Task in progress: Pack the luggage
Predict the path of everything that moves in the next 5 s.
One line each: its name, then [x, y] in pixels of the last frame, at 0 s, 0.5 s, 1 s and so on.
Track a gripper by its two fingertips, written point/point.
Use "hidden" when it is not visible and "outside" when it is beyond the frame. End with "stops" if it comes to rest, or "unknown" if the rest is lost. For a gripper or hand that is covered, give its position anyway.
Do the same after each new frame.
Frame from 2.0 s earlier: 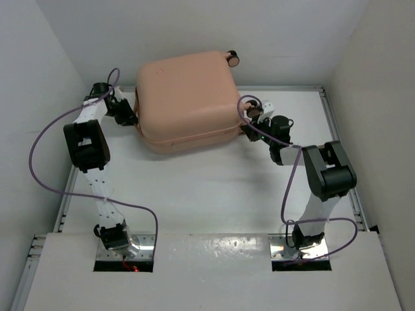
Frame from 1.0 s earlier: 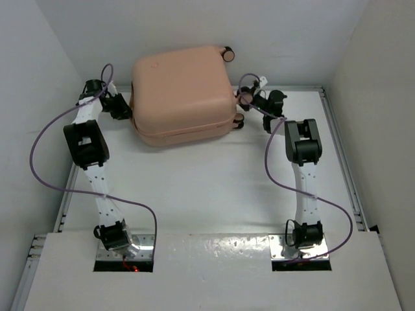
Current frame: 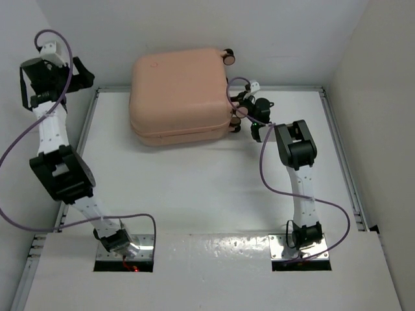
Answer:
pink hard-shell suitcase: [182, 97] [159, 104] [131, 110] [130, 109] [129, 109] [128, 107] [128, 107] [125, 106] [127, 101] stops
robot's left gripper: [71, 79]/[93, 75] [103, 113]/[125, 113] [123, 129]/[146, 128] [114, 159]/[138, 155] [118, 159]/[142, 155] [122, 159]/[140, 155] [121, 157]/[137, 153] [109, 158]/[124, 152] [95, 153]/[110, 146] [90, 151]/[106, 147] [87, 149]/[109, 143]
robot's right gripper: [226, 98]/[226, 98] [201, 116]/[201, 116] [171, 137]/[171, 137] [171, 137]/[171, 137] [168, 135]/[168, 135] [164, 133]/[164, 133] [163, 133]/[163, 133] [177, 125]/[177, 125] [191, 113]/[191, 113] [184, 96]/[184, 96] [182, 98]/[182, 98]

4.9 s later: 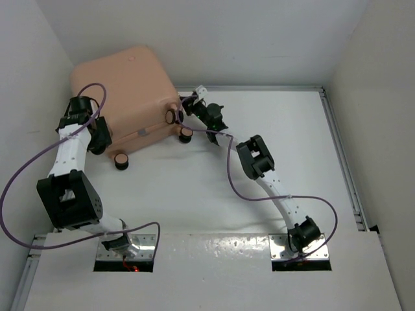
pink hard-shell suitcase: [126, 100] [124, 102] [119, 107] [118, 108] [144, 106] [179, 105] [185, 113] [179, 109] [169, 102] [162, 99] [157, 97]
robot's left gripper: [90, 151]/[106, 147] [92, 122]/[117, 120] [142, 134]/[164, 134] [147, 146]/[159, 147] [166, 139]/[178, 141] [182, 147]/[192, 152] [155, 153]/[163, 161] [131, 142]/[139, 152] [120, 127]/[128, 137] [107, 121]/[115, 131] [79, 123]/[102, 128]
robot's right gripper: [182, 97]/[182, 97] [179, 103]/[179, 103] [172, 124]/[172, 124] [175, 125]/[175, 125] [191, 123]/[191, 123] [218, 142]/[218, 142] [232, 142]/[232, 142] [246, 127]/[246, 127] [233, 104]/[233, 104] [215, 87]/[215, 87] [208, 91]/[208, 91]

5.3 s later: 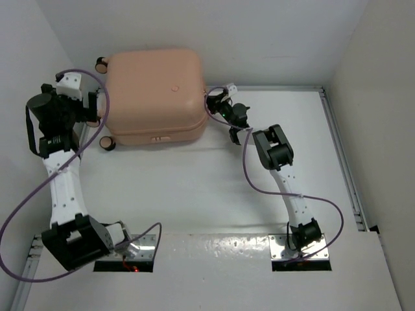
pink hard-shell suitcase: [154, 97] [126, 109] [115, 111] [116, 107] stops
robot's left gripper: [65, 97]/[93, 103] [83, 118]/[108, 123] [125, 152]/[130, 158] [145, 164]/[149, 169] [156, 143]/[165, 152] [161, 138]/[170, 148] [141, 154]/[149, 165] [151, 153]/[153, 163] [156, 154]/[155, 163] [164, 150]/[163, 159] [166, 141]/[164, 149]
robot's right gripper: [204, 96]/[204, 96] [167, 132]/[167, 132] [150, 148]/[150, 148] [168, 129]/[168, 129] [167, 128]/[167, 128] [170, 124]/[170, 124] [170, 124]/[170, 124] [170, 124]/[170, 124] [171, 124]/[171, 124] [173, 124]/[173, 124] [175, 124]/[175, 124]

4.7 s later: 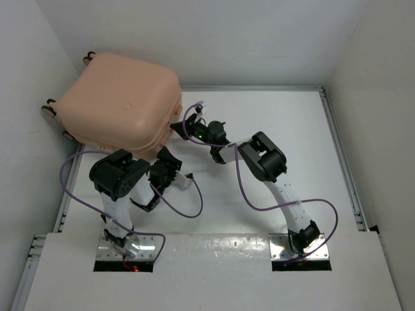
robot's left gripper: [165, 147]/[164, 155] [166, 138]/[165, 146] [174, 127]/[173, 132] [169, 134]/[168, 137] [150, 154]/[150, 156] [147, 142]/[149, 151] [182, 123]/[188, 138] [175, 144]/[182, 156] [166, 144]/[174, 154] [165, 138]/[173, 148] [161, 139]/[168, 147]
robot's right gripper: [173, 124]/[173, 124] [175, 124]/[175, 124] [177, 122]/[177, 122] [177, 123]/[177, 123] [183, 123]/[183, 123] [190, 118]/[190, 118] [191, 118]/[191, 118] [191, 117]/[191, 117] [191, 117]/[191, 117] [190, 113]/[190, 113] [190, 113]/[190, 113]

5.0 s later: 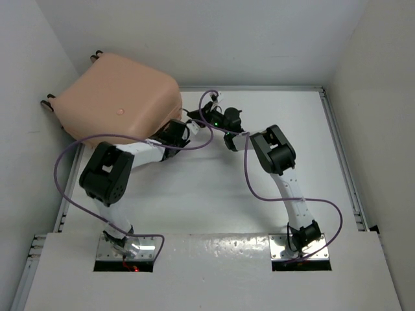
pink hard-shell suitcase: [116, 106] [118, 109] [117, 111] [116, 113] [116, 113] [116, 113] [116, 113] [115, 114] [114, 114] [112, 113] [109, 111]
robot's left gripper: [161, 139]/[168, 147] [160, 144]/[163, 146] [149, 157]/[151, 160] [146, 158]/[148, 161] [143, 160]/[144, 163] [142, 161]/[144, 164] [142, 161]/[143, 164] [139, 163]/[141, 166] [136, 166]/[137, 169] [132, 162]/[133, 165] [128, 159]/[129, 162]
robot's right gripper: [190, 113]/[190, 113] [191, 114]/[191, 114] [196, 121]/[196, 121] [191, 127]/[193, 124] [178, 131]/[177, 130] [178, 146]/[178, 145] [172, 141]/[171, 139] [170, 140]/[170, 140] [177, 134]/[177, 134] [179, 116]/[179, 116] [170, 107]/[171, 106]

